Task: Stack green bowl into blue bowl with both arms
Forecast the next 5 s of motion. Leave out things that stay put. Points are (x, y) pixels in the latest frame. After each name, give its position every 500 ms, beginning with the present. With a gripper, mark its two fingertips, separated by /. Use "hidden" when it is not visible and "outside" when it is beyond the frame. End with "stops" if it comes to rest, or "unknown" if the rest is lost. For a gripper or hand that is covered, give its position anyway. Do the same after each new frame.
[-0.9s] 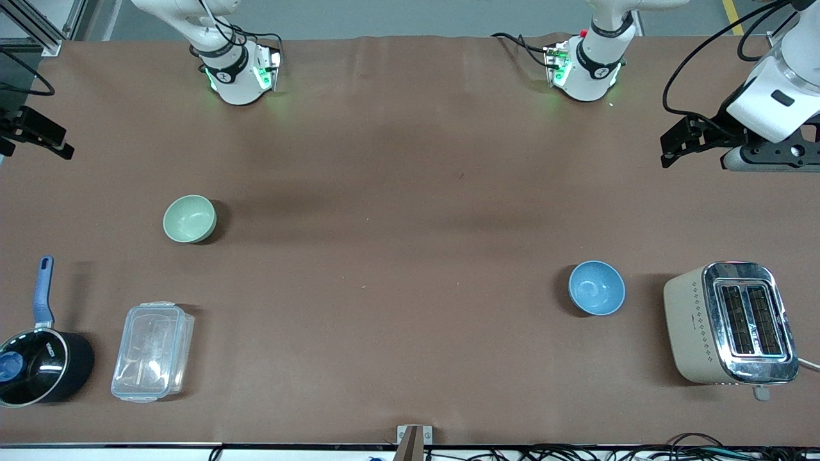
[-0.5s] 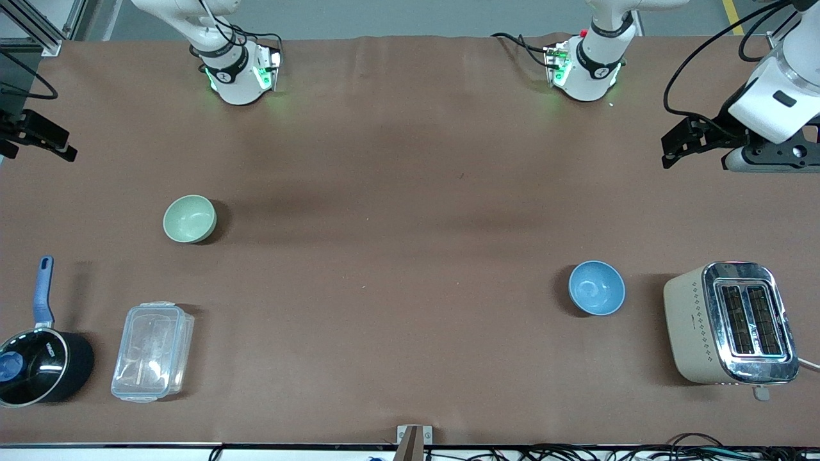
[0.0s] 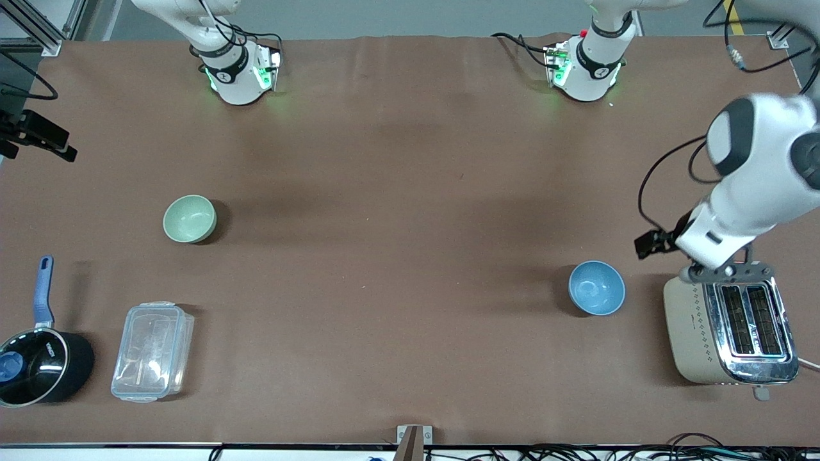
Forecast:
green bowl: (190, 219) (190, 219) (190, 219) (190, 219) (190, 219) (191, 219) (219, 219) (265, 219) (306, 221) (340, 227) (374, 233)
blue bowl: (597, 288) (597, 288) (597, 288) (525, 291) (438, 266) (382, 239) stops
robot's left gripper: (642, 253)/(687, 252) (620, 288)/(656, 287) (612, 291)/(625, 291) (564, 301)/(566, 301) (442, 259)/(443, 259) (397, 233)/(399, 233) (410, 258)/(428, 254) (543, 264)/(589, 255) (651, 211)/(709, 212) (696, 173)/(753, 176) (692, 170)/(749, 174)
robot's right gripper: (19, 154)/(73, 157) (43, 183)/(86, 189) (109, 212)/(143, 217) (132, 218)/(161, 223) (152, 216)/(176, 221) (173, 213)/(180, 214) (171, 212)/(172, 212) (215, 211)/(217, 212) (315, 215)/(316, 216) (347, 223)/(349, 223) (356, 226)/(357, 226)

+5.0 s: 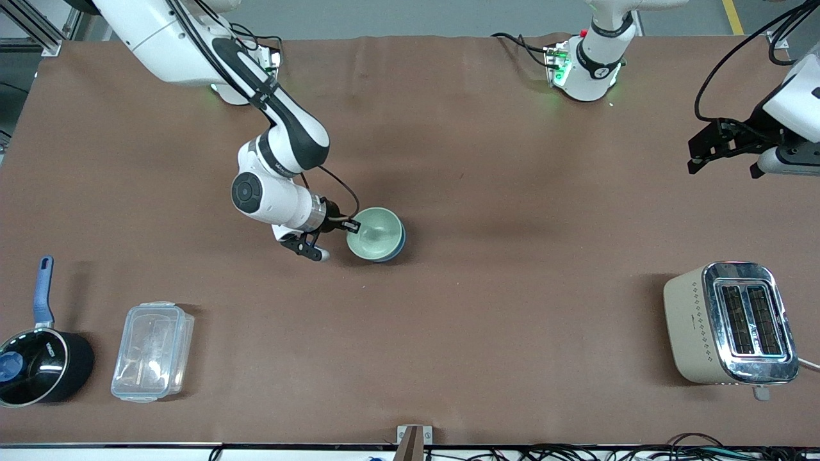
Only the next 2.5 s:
robot's right gripper: (356, 226)/(357, 226) (357, 224)/(360, 225) (347, 223)/(362, 228) (241, 226)/(276, 238) (102, 201)/(145, 206) outside/(42, 175)

